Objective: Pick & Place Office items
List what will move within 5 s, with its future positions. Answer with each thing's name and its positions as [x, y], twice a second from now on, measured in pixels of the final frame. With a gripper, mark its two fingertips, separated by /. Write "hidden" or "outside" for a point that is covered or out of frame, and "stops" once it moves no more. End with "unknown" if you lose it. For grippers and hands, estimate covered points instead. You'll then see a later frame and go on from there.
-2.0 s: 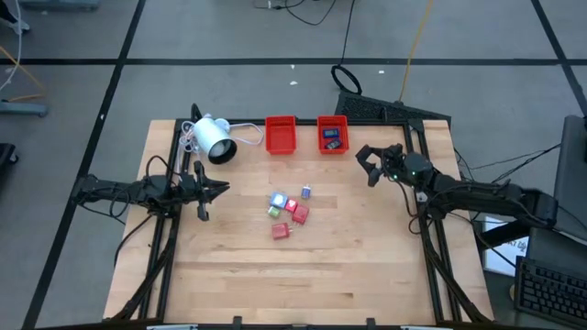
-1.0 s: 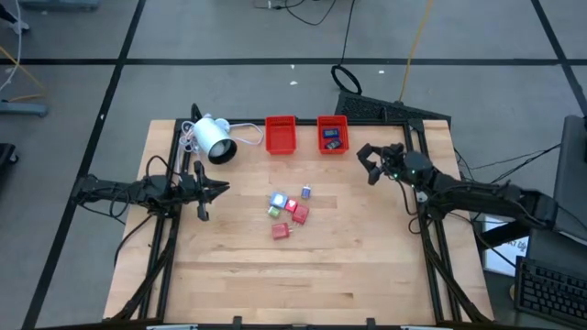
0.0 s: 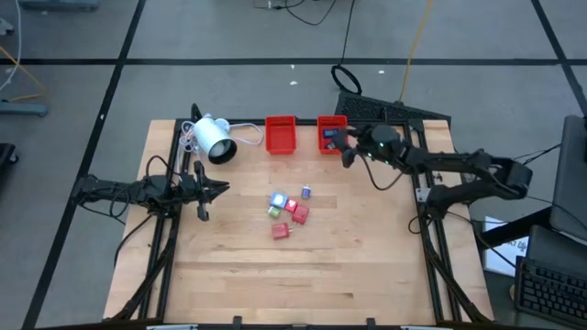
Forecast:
robot's right gripper: [334, 140]/[344, 130] [330, 138]/[340, 129] [328, 140]/[339, 132] [327, 140]/[338, 132] [327, 140]/[338, 132] [327, 141]/[338, 132] [325, 138]/[336, 128] [315, 156]/[323, 140] [322, 193]/[324, 174] [339, 202]/[340, 183] [351, 200]/[351, 181]

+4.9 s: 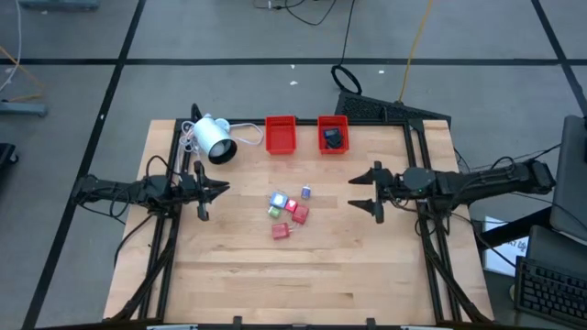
robot's right gripper: [349, 200]/[350, 181] [358, 198]/[357, 179] [364, 199]/[362, 181] [368, 210]/[362, 192] [376, 216]/[367, 198] stops

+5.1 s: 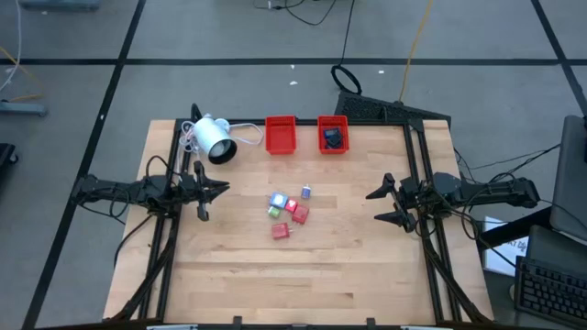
robot's left gripper: [230, 184]/[230, 187] [230, 184]/[230, 187] [230, 184]/[230, 187] [229, 184]/[230, 186] [225, 178]/[225, 181] [225, 178]/[225, 181] [231, 177]/[232, 179] [242, 178]/[244, 185] [274, 189]/[279, 206] [294, 185]/[303, 200] [301, 183]/[312, 196]
robot's right gripper: [376, 215]/[368, 197] [376, 215]/[368, 197] [376, 215]/[368, 197] [372, 208]/[367, 189] [367, 205]/[365, 185] stops

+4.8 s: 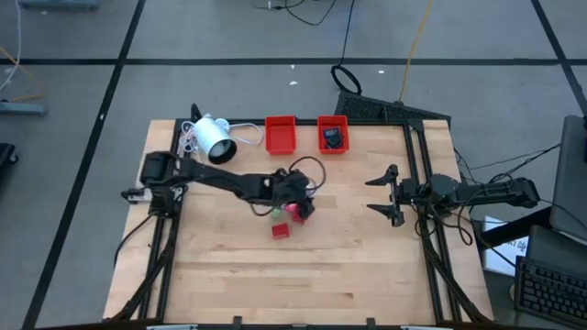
small purple and white charger: [306, 192] hidden hidden hidden hidden hidden hidden hidden hidden [310, 187] [278, 181]
robot's left gripper: [303, 184]/[314, 197] [299, 183]/[311, 194] [300, 187]/[312, 199] [299, 187]/[311, 198] [301, 187]/[313, 197] [304, 189]/[310, 195] [305, 189]/[309, 197] [310, 190]/[313, 198] [314, 187]/[318, 195] [309, 183]/[312, 191] [277, 177]/[280, 185]

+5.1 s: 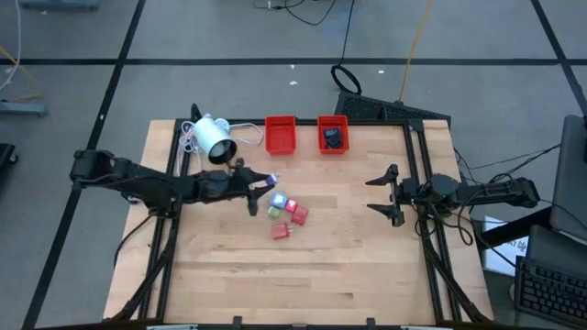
small purple and white charger: [271, 180] [270, 166] [273, 149] [280, 131] [282, 130] [283, 130] hidden hidden [287, 142] stops
robot's left gripper: [272, 176]/[275, 185] [263, 166]/[268, 172] [271, 149]/[276, 154] [276, 128]/[282, 131] [280, 128]/[286, 131] [279, 133]/[286, 135] [282, 134]/[284, 135] [294, 141]/[294, 141] [299, 147]/[299, 148] [298, 189]/[298, 190] [281, 218]/[281, 218]

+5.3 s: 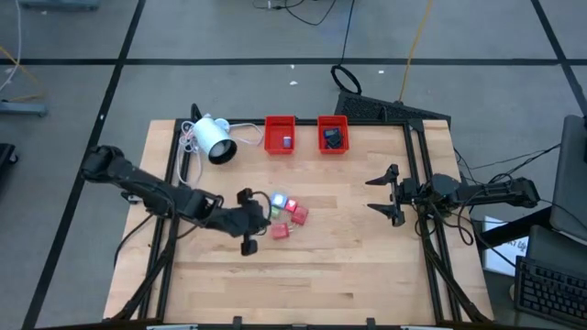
robot's left gripper: [271, 222]/[271, 222] [263, 227]/[263, 229] [274, 220]/[275, 226] [276, 219]/[279, 234] [280, 223]/[283, 237] [278, 226]/[281, 241] [279, 225]/[283, 239] [279, 224]/[282, 239] [279, 225]/[283, 239] [283, 224]/[287, 238] [281, 220]/[286, 234]

